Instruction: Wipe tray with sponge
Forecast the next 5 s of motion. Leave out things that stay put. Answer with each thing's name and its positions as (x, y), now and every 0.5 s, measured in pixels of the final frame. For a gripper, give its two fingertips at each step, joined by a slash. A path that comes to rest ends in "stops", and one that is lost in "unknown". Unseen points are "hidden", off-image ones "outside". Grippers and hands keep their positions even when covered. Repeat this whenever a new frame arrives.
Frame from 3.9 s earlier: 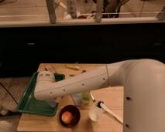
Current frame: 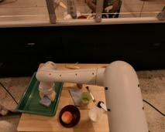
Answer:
blue sponge: (46, 101) (48, 97) (45, 95) (43, 100) (45, 100) (46, 98) (44, 97) (42, 99) (47, 99) (47, 95) (40, 97)
robot's right gripper: (46, 101)/(45, 100) (48, 97)/(46, 96) (45, 95)/(44, 95) (42, 101)/(41, 101) (45, 101)/(44, 101) (50, 97)/(48, 96) (41, 99)/(40, 99) (40, 100)/(39, 100) (48, 101)/(46, 101) (46, 95)/(45, 95) (38, 99)/(36, 100)

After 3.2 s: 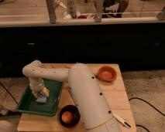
blue sponge: (42, 98) (43, 100) (50, 98) (43, 95) (40, 100) (43, 100) (46, 97) (40, 95) (40, 100) (44, 100) (45, 100)
robot's right gripper: (40, 100)/(38, 100) (42, 101)/(40, 101) (49, 99)/(47, 99) (42, 95)/(41, 95) (38, 103)/(36, 103) (44, 105)/(42, 105) (46, 96)/(45, 96) (37, 98)/(36, 98) (39, 102)/(37, 103) (43, 102)/(42, 102) (43, 102)/(42, 102)

